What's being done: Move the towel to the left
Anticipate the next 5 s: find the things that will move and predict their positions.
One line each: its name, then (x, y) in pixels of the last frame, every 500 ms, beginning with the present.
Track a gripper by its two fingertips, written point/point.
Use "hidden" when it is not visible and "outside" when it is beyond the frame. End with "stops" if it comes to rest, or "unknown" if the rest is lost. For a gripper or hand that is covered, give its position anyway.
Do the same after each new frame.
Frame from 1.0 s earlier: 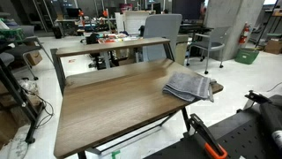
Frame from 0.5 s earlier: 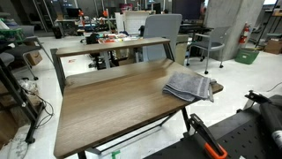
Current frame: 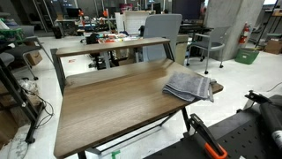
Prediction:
gripper: outside outside outside outside outside outside outside outside (215, 45)/(186, 43) (203, 70)/(179, 69) (200, 83)/(179, 82)

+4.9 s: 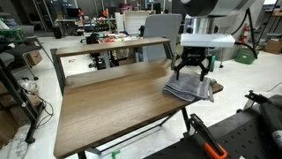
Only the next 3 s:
grey folded towel: (188, 87) (188, 86) (178, 84) (161, 82) (144, 80) (131, 77) (130, 77)
gripper: (200, 81)/(178, 79) (199, 87)/(178, 87) (187, 84)/(167, 83) (170, 82)/(152, 82) (151, 80)/(133, 80) (138, 77)/(121, 77) (135, 69)/(117, 69)

